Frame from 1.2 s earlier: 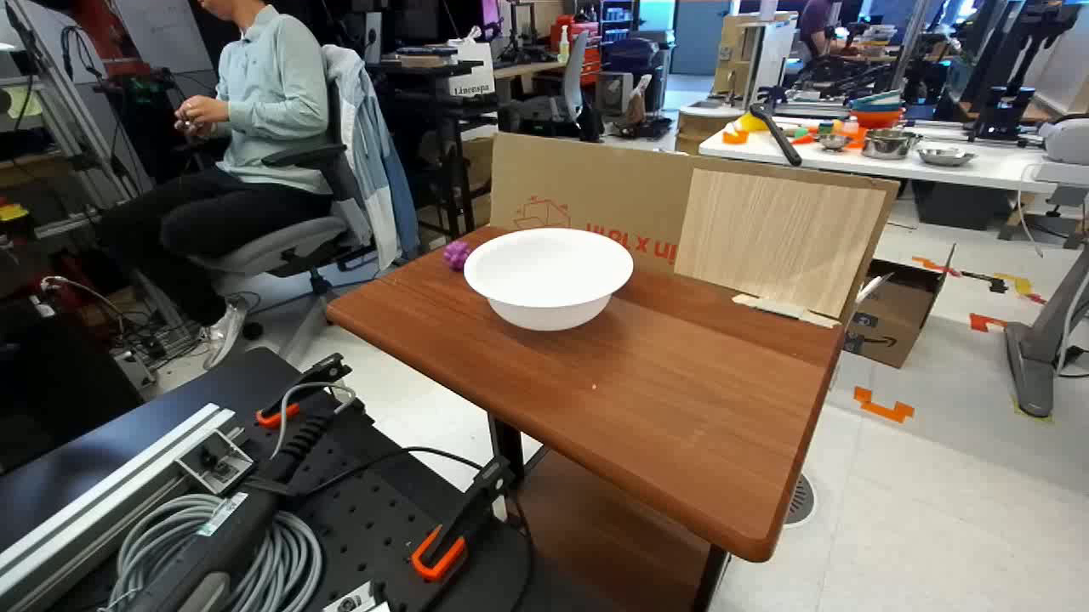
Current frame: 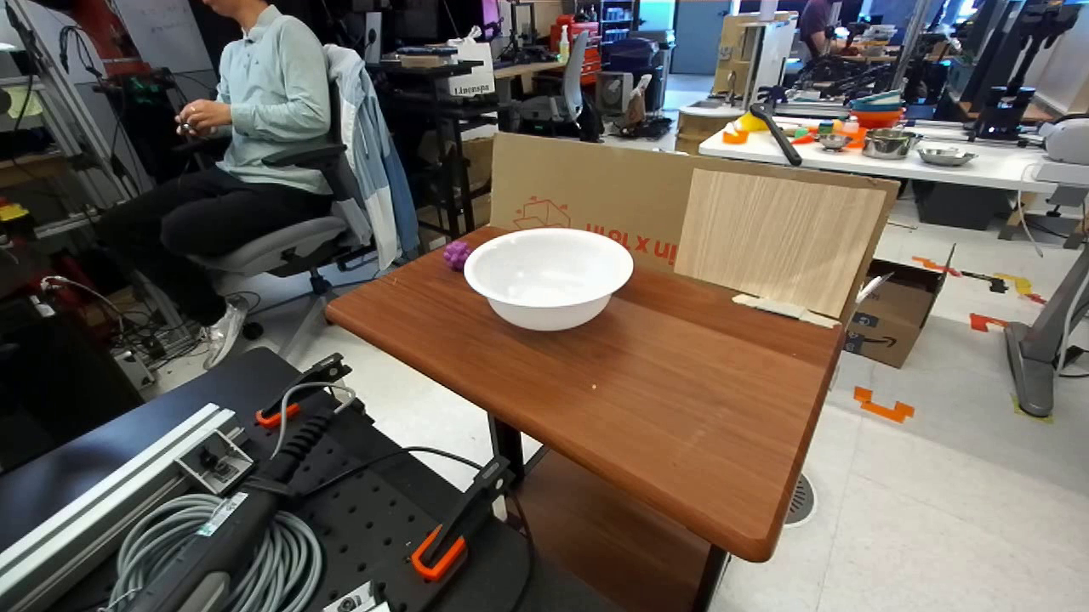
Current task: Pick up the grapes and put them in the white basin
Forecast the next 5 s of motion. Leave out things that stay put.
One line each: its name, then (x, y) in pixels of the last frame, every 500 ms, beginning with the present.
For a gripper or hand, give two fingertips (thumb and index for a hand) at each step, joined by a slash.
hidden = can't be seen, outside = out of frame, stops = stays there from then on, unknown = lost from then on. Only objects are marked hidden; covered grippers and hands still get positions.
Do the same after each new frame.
purple toy grapes: (456, 255) (456, 255) (456, 255) (456, 255) (456, 255) (456, 255) (456, 255) (456, 255) (456, 255) (462, 248) (466, 229)
black robot gripper: outside outside outside outside (413, 97)/(488, 90) (444, 169)/(513, 163) (448, 200)/(511, 195) (443, 217)/(501, 214) (435, 238)/(488, 237) (443, 244)/(482, 241) (450, 235)/(476, 231)
human hand on the left: (182, 117)/(177, 129) (181, 117)/(175, 128) (179, 116)/(172, 126) (180, 117)/(173, 127) (182, 117)/(175, 127) (189, 121)/(181, 134) (188, 126)/(181, 139) (184, 130)/(179, 144) (192, 142)/(183, 159) stops
human hand on the right: (185, 107)/(177, 119) (187, 110)/(178, 125) (189, 113)/(179, 130) (190, 115)/(183, 132) (194, 116)/(185, 134) (194, 118)/(190, 140) (193, 123)/(189, 142) (191, 128)/(188, 143) (163, 57)/(154, 56) outside outside

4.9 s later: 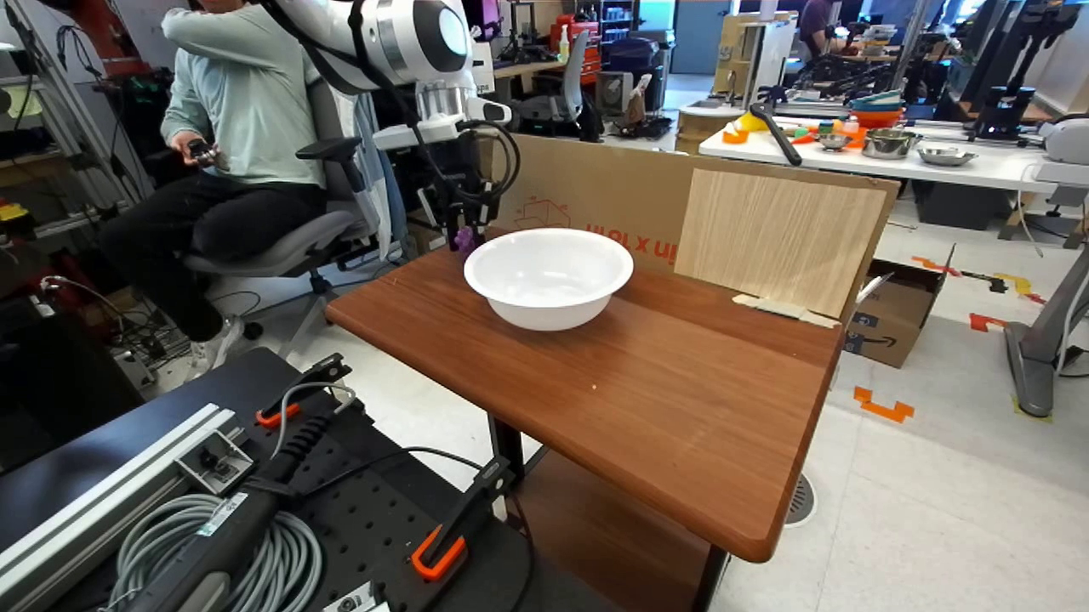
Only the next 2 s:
purple toy grapes: (468, 241) (457, 154) (517, 139) (519, 215) (521, 291)
black robot gripper: (453, 247)/(478, 243) (441, 162)/(470, 158) (500, 151)/(534, 153) (498, 206)/(532, 211) (495, 260)/(529, 269)
human hand on the left: (196, 143)/(187, 160) (185, 138)/(179, 155) (185, 136)/(179, 153) (176, 139)/(169, 154) (167, 141)/(160, 155)
human hand on the right: outside outside (168, 46)/(158, 44) (202, 85)/(190, 85) (237, 124)/(221, 126)

